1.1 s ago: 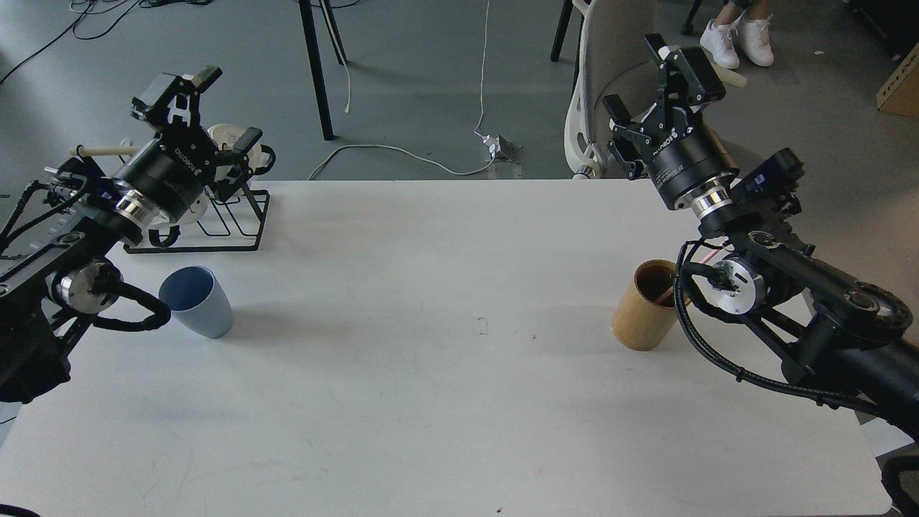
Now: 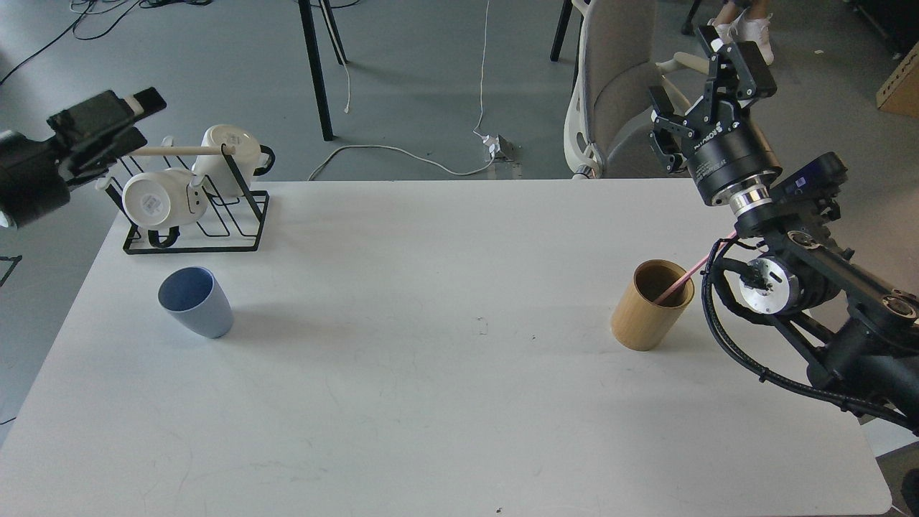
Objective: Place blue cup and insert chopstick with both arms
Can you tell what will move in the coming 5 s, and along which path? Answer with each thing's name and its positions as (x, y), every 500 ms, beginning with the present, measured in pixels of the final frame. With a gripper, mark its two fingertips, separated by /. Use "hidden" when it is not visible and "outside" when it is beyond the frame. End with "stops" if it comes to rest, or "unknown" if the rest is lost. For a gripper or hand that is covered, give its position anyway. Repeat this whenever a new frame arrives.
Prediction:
blue cup: (197, 302) (197, 302) (197, 302) (200, 302) (200, 292) (331, 224) (435, 260) (437, 278) (436, 289) stops
robot's left gripper: (158, 108)/(138, 140) (155, 240)/(106, 240) (163, 276)/(114, 276) (160, 286)/(146, 287) (160, 290)/(160, 290) (303, 207)/(303, 207) (420, 232)/(420, 232) (428, 256)/(427, 256) (425, 266)/(422, 261) (428, 273)/(414, 256) (397, 213)/(361, 203)
robot's right gripper: (698, 28)/(652, 84) (697, 55)/(653, 108) (699, 57)/(655, 110) (699, 71)/(657, 123) (702, 77)/(661, 128) (756, 55)/(706, 106) (810, 34)/(753, 85) (808, 40)/(752, 90) (808, 43)/(751, 93) (806, 47)/(750, 96) outside/(791, 50)

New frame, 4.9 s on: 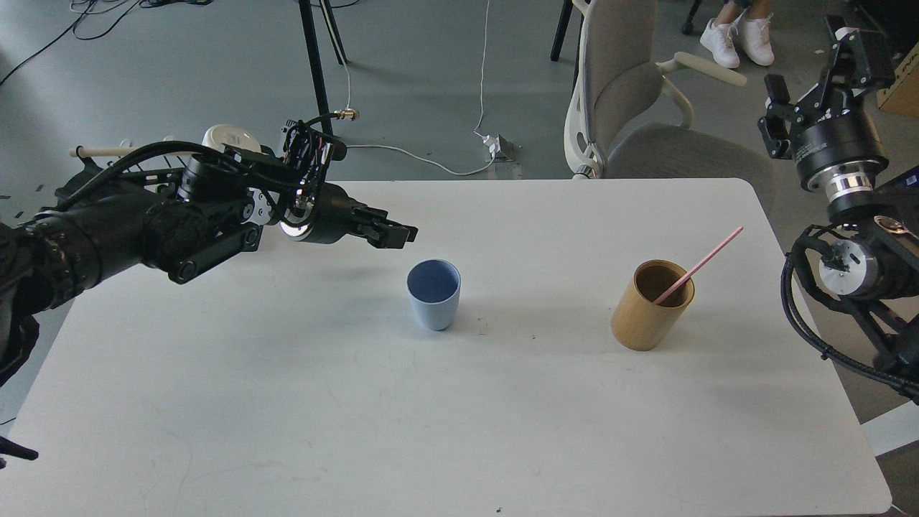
pink chopstick: (685, 277) (685, 277) (685, 277) (686, 276) (692, 210) (699, 93) (483, 138) (433, 187) (433, 219) (434, 251) (427, 257)
robot's left gripper: (407, 229)/(372, 212) (326, 123)/(327, 164) (252, 135)/(291, 182) (255, 142)/(294, 188) (255, 149)/(293, 195) (244, 171)/(282, 216) (235, 192)/(271, 236) (235, 196)/(272, 239) (239, 196)/(275, 239) (239, 196)/(275, 239) (227, 180)/(267, 223)
robot's right gripper: (836, 3)/(781, 61) (830, 60)/(843, 93) (723, 210)/(745, 225) (706, 242)/(708, 243) (725, 213)/(725, 213) (757, 35)/(757, 35) (460, 82)/(460, 82) (420, 146)/(420, 146) (421, 176)/(421, 175) (404, 214)/(439, 189) (522, 19)/(554, 42)

